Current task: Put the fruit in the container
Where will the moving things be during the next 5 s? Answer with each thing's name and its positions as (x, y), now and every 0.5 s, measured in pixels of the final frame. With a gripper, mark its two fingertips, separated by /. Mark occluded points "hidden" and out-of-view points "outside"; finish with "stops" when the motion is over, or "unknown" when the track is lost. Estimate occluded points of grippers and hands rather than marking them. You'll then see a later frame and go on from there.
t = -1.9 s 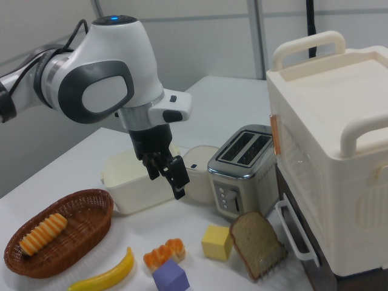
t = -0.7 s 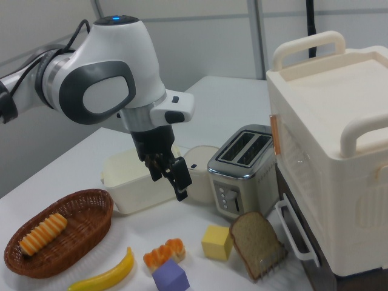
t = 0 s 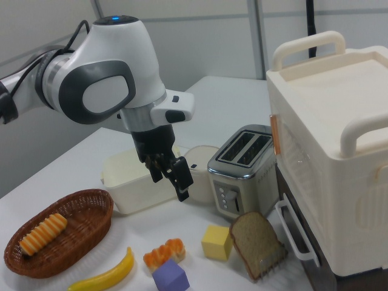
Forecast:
gripper: (184, 198)/(160, 181) (184, 198)/(159, 182) (185, 198)/(158, 184) (181, 205)/(154, 190) (165, 225)/(140, 208) (147, 253)/(126, 232) (150, 271)/(129, 251) (146, 281)/(124, 263) (144, 285)/(121, 267) (143, 281)/(122, 263) outside/(119, 285)

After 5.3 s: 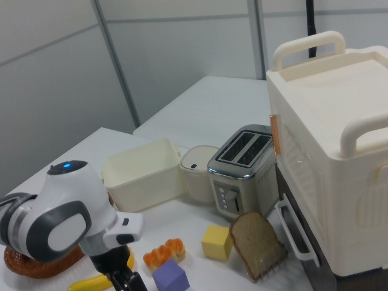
red apple: hidden hidden hidden hidden hidden hidden (137, 190) (135, 176) (133, 158) (135, 157) (138, 156)
gripper: outside/(122, 290) outside outside outside outside outside (143, 219)/(129, 207) (139, 173)/(127, 162) (137, 164)/(125, 155) (139, 159)/(127, 152) (144, 160)/(131, 155)

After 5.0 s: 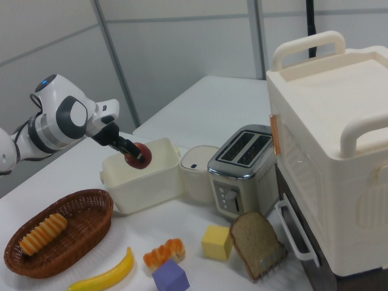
red apple: (138, 156) (140, 163) (143, 169) (151, 170) (158, 170) (164, 171) (164, 172) (164, 172) (164, 172) hidden hidden
gripper: (144, 160)/(130, 155) (146, 170)/(133, 166) (147, 173)/(134, 169) (149, 176)/(135, 173) (150, 175)/(135, 172) (150, 173)/(135, 170) (124, 150)/(110, 145) (108, 142)/(94, 136) (136, 183)/(120, 175) (164, 191)/(146, 176) (174, 195)/(152, 181)

